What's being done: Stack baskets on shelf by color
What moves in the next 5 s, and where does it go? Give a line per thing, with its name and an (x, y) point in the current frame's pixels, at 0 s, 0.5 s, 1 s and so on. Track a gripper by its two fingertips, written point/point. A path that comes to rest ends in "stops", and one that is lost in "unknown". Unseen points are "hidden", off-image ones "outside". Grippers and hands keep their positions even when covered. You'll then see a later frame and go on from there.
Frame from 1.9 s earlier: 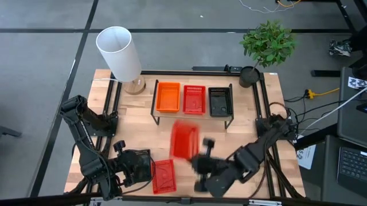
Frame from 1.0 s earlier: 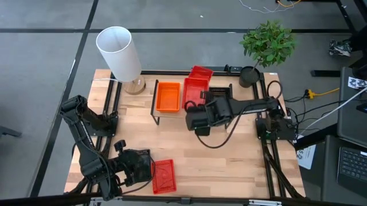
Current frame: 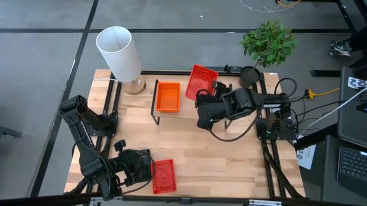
red plastic basket: (201, 84) (197, 94) (195, 97) stops
robot's left gripper: (140, 155)/(142, 160) (141, 155)/(142, 161) (141, 156)/(142, 161) (141, 156)/(143, 161) (141, 156)/(143, 161) (143, 153)/(145, 157) (146, 146)/(148, 150) (146, 139)/(149, 143) (146, 135)/(149, 139) (144, 134)/(147, 137) (143, 133)/(146, 137)
robot's right gripper: (200, 102)/(200, 102) (197, 111)/(197, 111) (197, 111)/(197, 111) (197, 116)/(197, 113) (197, 105)/(199, 99) (211, 77)/(214, 72) (208, 68)/(211, 65) (205, 69)/(208, 67) (203, 75)/(206, 74) (203, 74)/(206, 72) (202, 78)/(205, 76)

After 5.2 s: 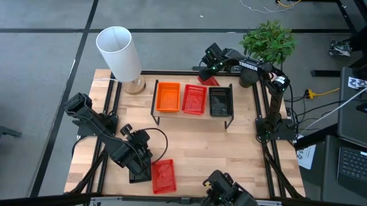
red plastic basket: (208, 81) (209, 80) (203, 50) (196, 65) (193, 84) (193, 93) (193, 98) (193, 100) stops
robot's right gripper: (203, 76)/(204, 76) (202, 74)/(202, 74) (198, 47)/(198, 47) (198, 77)/(198, 77) (201, 97)/(201, 97) (201, 108)/(201, 108) (201, 108)/(200, 108) (202, 105)/(201, 104) (195, 106)/(195, 105) (199, 112)/(199, 112) (196, 107)/(196, 106)

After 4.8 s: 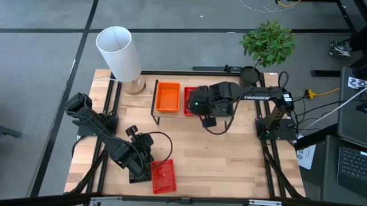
red plastic basket: (163, 176) (163, 176) (172, 177) (183, 179) (195, 181) (195, 181) (195, 181) (205, 175) (213, 169) stops
black plastic basket: (140, 166) (140, 166) (150, 165) (164, 164) (178, 164) stops
robot's left gripper: (149, 136)/(151, 141) (133, 154)/(135, 158) (111, 165)/(113, 169) (152, 161)/(153, 163) (158, 158)/(159, 161) (150, 166)/(150, 168) (150, 165)/(151, 168) (151, 165)/(152, 168) (151, 164)/(152, 167) (153, 161)/(154, 164) (154, 160)/(155, 163)
robot's right gripper: (199, 110)/(199, 110) (206, 114)/(206, 114) (223, 154)/(223, 153) (230, 172)/(230, 171) (216, 193)/(216, 192) (199, 191)/(199, 191) (202, 177)/(202, 177) (213, 168)/(213, 168) (221, 157)/(221, 157) (211, 172)/(211, 172) (205, 181)/(205, 179)

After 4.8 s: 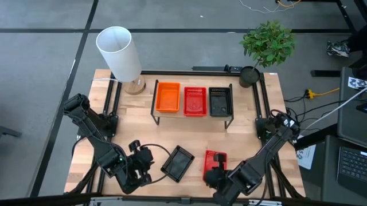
red plastic basket: (215, 167) (215, 167) (215, 167) (215, 167) (215, 167) (215, 167) (215, 167) (215, 167) (215, 165) (216, 166) (208, 161)
robot's left gripper: (154, 160)/(155, 163) (154, 160)/(155, 163) (155, 160)/(155, 162) (157, 157)/(158, 160) (159, 154)/(160, 157) stops
robot's right gripper: (208, 177)/(208, 175) (204, 181)/(204, 179) (203, 183)/(203, 173) (195, 196)/(195, 182) (204, 194)/(205, 181) (210, 191)/(211, 180) (205, 183)/(207, 172) (207, 184)/(210, 173) (207, 182)/(210, 173) (211, 178)/(212, 178) (202, 186)/(202, 186)

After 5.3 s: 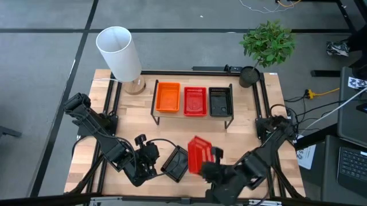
red plastic basket: (201, 156) (194, 113) (196, 99) stops
robot's left gripper: (160, 153)/(160, 156) (160, 153)/(161, 156) (160, 153)/(161, 156) (160, 153)/(161, 156) (160, 153)/(161, 156) (160, 153)/(161, 156) (160, 153)/(161, 156) (161, 150)/(162, 153) (163, 146)/(164, 149) stops
robot's right gripper: (199, 174)/(199, 174) (190, 131)/(190, 131) (191, 113)/(191, 113) (192, 108)/(192, 105) (193, 108)/(195, 102) (189, 109)/(189, 101) (187, 96)/(186, 89) (197, 97)/(196, 91) (192, 97)/(192, 91) (185, 99)/(185, 94) (186, 101)/(186, 95)

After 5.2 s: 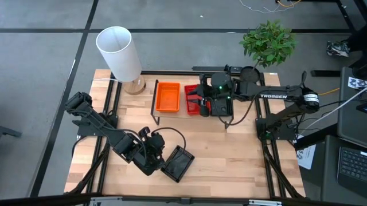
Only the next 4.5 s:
black plastic basket: (178, 164) (178, 164) (178, 164) (178, 164) (178, 164) (178, 164) (185, 163) (201, 163) (206, 162) (211, 160)
robot's left gripper: (164, 144)/(166, 147) (165, 143)/(166, 145) (166, 142)/(167, 145) (163, 148)/(164, 150) (163, 147)/(164, 150) (162, 148)/(163, 150) (155, 162)/(155, 165) (188, 161)/(188, 164) (190, 159)/(191, 162) (198, 158)/(199, 161)
robot's right gripper: (186, 100)/(186, 95) (200, 100)/(200, 95) (202, 105)/(202, 99) (193, 106)/(193, 101) (186, 105)/(186, 100) (192, 121)/(191, 116) (227, 152)/(227, 146) (233, 161)/(234, 155) (226, 171)/(226, 165) (222, 180)/(221, 174)

